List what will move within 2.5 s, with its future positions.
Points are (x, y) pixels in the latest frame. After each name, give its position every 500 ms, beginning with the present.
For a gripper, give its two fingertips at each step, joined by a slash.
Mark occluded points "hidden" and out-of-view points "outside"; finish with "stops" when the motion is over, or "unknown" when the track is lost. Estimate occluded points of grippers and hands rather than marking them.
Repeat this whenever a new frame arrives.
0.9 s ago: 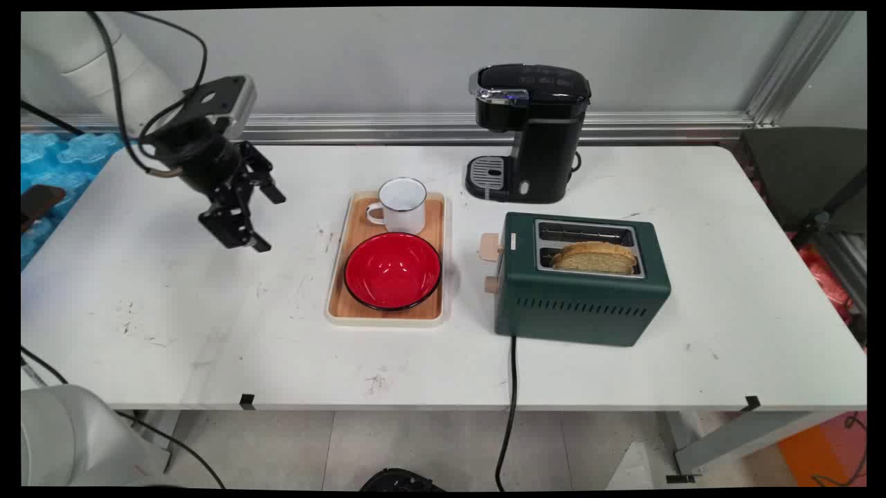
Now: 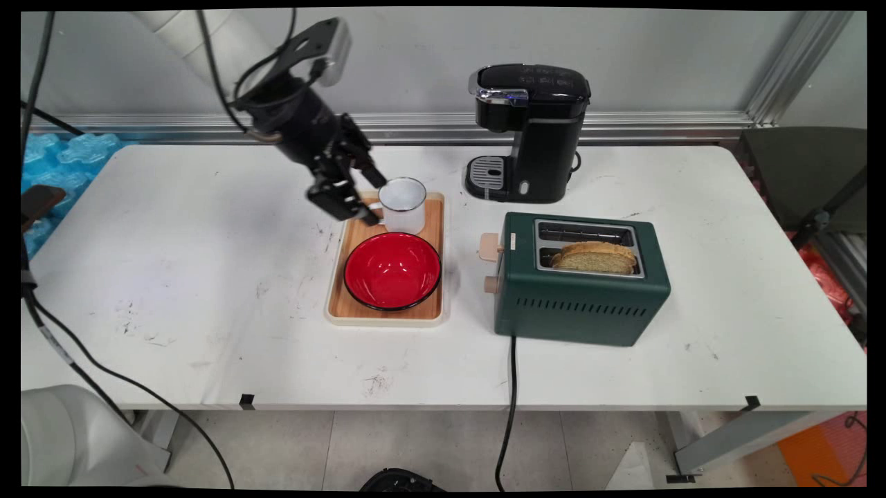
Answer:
black robot gripper: (375, 223)/(383, 184) (440, 204)/(448, 198) (476, 214)/(485, 209) (489, 237)/(498, 231) (492, 250)/(500, 244) (494, 256)/(503, 250)

